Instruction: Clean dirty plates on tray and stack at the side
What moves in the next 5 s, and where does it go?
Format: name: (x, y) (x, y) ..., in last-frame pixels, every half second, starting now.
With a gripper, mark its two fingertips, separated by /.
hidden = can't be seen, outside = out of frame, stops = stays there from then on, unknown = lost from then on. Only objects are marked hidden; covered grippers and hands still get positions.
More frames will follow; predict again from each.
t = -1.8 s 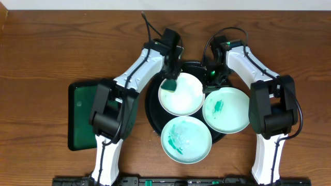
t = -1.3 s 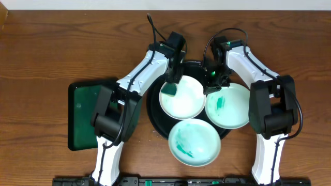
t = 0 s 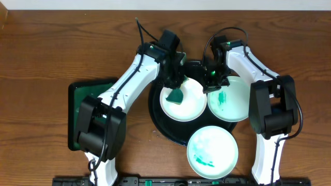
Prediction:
green and yellow sponge: (176, 94) (172, 95) (168, 96) (174, 97) (178, 96) (175, 96) (171, 97) (162, 95) (151, 93) (140, 91) (126, 97)
white plate: (183, 99) (183, 99) (183, 99) (183, 99) (183, 99) (182, 99) (182, 99) (180, 98) (178, 97) (175, 96) (177, 90)
robot's left gripper: (177, 86)/(178, 86) (180, 94)/(181, 94) (164, 90)/(165, 90) (178, 90)/(179, 91) (176, 90)/(177, 90) (166, 91)/(167, 91) (168, 92)/(170, 92) (176, 89)/(177, 89) (171, 93)/(172, 92) (141, 82)/(142, 82) (105, 90)/(106, 89)
robot's right gripper: (204, 92)/(204, 92) (204, 92)/(204, 92) (204, 92)/(204, 92) (204, 92)/(204, 92) (205, 93)/(205, 93) (204, 92)/(204, 92) (198, 87)/(199, 87) (197, 89)/(197, 89) (194, 90)/(194, 90) (194, 90)/(194, 90) (193, 84)/(193, 84)

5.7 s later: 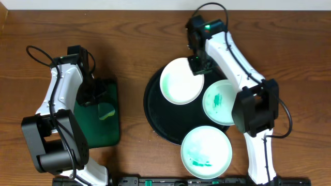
white plate: (182, 81) (182, 79) (187, 71) (190, 67) (187, 70) (183, 73) (196, 69) (233, 55) (269, 41) (281, 65) (284, 73)
robot's left gripper: (99, 103)/(100, 102) (99, 103)/(100, 102) (92, 105)/(93, 104) (93, 106)/(94, 105) stops
robot's right gripper: (202, 72)/(202, 72) (200, 66)/(200, 66) (203, 56)/(203, 56) (197, 50)/(197, 50) (190, 52)/(190, 52) (188, 53)/(188, 53) (182, 62)/(182, 62) (225, 46)/(225, 46) (295, 53)/(295, 53) (301, 79)/(301, 79) (300, 84)/(310, 95)

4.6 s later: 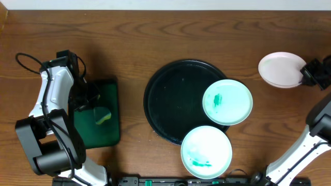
mint plate with green streak: (206, 152) (206, 152) (206, 152) (206, 152) (206, 152) (207, 152) (209, 152) (209, 152) (209, 152) (208, 152) (201, 145)
robot's right gripper: (302, 83)/(302, 83) (299, 84)/(310, 95) (300, 62)/(312, 72) (238, 71)/(250, 74) (218, 91)/(234, 89) (218, 132)/(233, 133) (214, 142)/(227, 144) (209, 135)/(220, 132) (225, 132)/(243, 134) (216, 134)/(232, 136) (214, 136)/(221, 136)

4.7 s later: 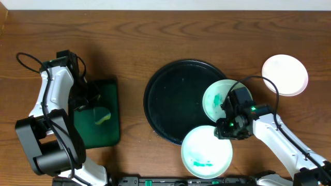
green and yellow sponge: (102, 113) (102, 113) (102, 113) (102, 113) (103, 114) (104, 115) (105, 115) (123, 106) (145, 96) (160, 92) (162, 98)
mint plate with green streak: (207, 152) (198, 141) (189, 131) (180, 120) (175, 111) (169, 102) (166, 103) (168, 103) (172, 102) stops
robot's left gripper: (95, 108)/(96, 107) (95, 108)/(96, 107) (95, 108)/(96, 107) (95, 108)/(96, 107) (95, 108)/(96, 107) (97, 108)/(98, 108) (101, 111)/(103, 110) (96, 98)/(98, 97) (133, 89)/(134, 89) (172, 88)/(173, 87) (167, 98)/(168, 97)
robot's right gripper: (215, 134)/(224, 135) (215, 137)/(220, 137) (216, 136)/(216, 136) (201, 110)/(201, 110) (191, 100)/(191, 100) (189, 95)/(189, 95) (187, 98)/(187, 98) (192, 99)/(192, 99) (196, 97)/(196, 97) stops

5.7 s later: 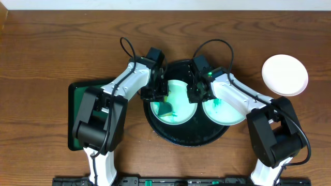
green and yellow sponge: (165, 106) (177, 107) (170, 111) (160, 110) (153, 108) (155, 108) (166, 107) (169, 106) (149, 106) (149, 104) (170, 103)
mint plate with green streak: (174, 102) (177, 103) (176, 103) (170, 102) (165, 101) (165, 102) (165, 102) (163, 100) (157, 98) stops
mint plate with green blot: (228, 102) (230, 99) (231, 98) (225, 98) (221, 98) (223, 100) (223, 100) (220, 104) (213, 109) (212, 113) (212, 114)
round black tray: (187, 102) (191, 102) (192, 102) (186, 101) (182, 101) (181, 101) (181, 101) (179, 101) (173, 101) stops
robot's left gripper: (162, 101)/(163, 101) (183, 101)/(185, 101) (164, 106)/(165, 106) (145, 103)/(146, 103) (146, 103)/(147, 103) (147, 103)/(148, 103) (162, 100)/(163, 100) (168, 100)/(169, 100) (136, 102)/(137, 101) (144, 98)/(145, 98) (173, 97)/(174, 97)
robot's right gripper: (196, 97)/(196, 97) (200, 96)/(200, 96) (198, 97)/(198, 97) (190, 97)/(190, 97) (182, 95)/(194, 98) (184, 95)/(184, 95) (184, 95)/(184, 95) (184, 95)/(184, 95) (178, 97)/(178, 97) stops

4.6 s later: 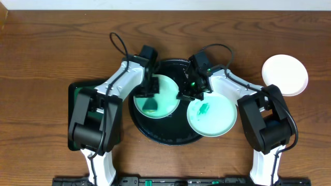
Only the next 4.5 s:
green and yellow sponge: (150, 103) (166, 104) (152, 106) (144, 105) (131, 101) (107, 106) (95, 111) (96, 113) stops
mint plate with green streak: (157, 96) (157, 97) (157, 97) (157, 96) (158, 95) (159, 97) (169, 96) (171, 88) (174, 81) (177, 76)
robot's left gripper: (152, 96)/(153, 96) (170, 97)/(172, 97) (143, 103)/(144, 102) (135, 101)/(136, 101) (128, 92)/(130, 92) (92, 102)/(93, 101) (86, 105)/(88, 104) (88, 108)/(89, 107) (89, 111)/(90, 110) (90, 110)/(91, 110)
robot's right gripper: (178, 98)/(178, 98) (178, 98)/(178, 98) (179, 98)/(179, 98) (179, 98)/(179, 98) (179, 98)/(179, 98) (180, 98)/(180, 98) (191, 88)/(191, 88) (185, 76)/(185, 76) (195, 66)/(195, 66) (193, 62)/(193, 62)

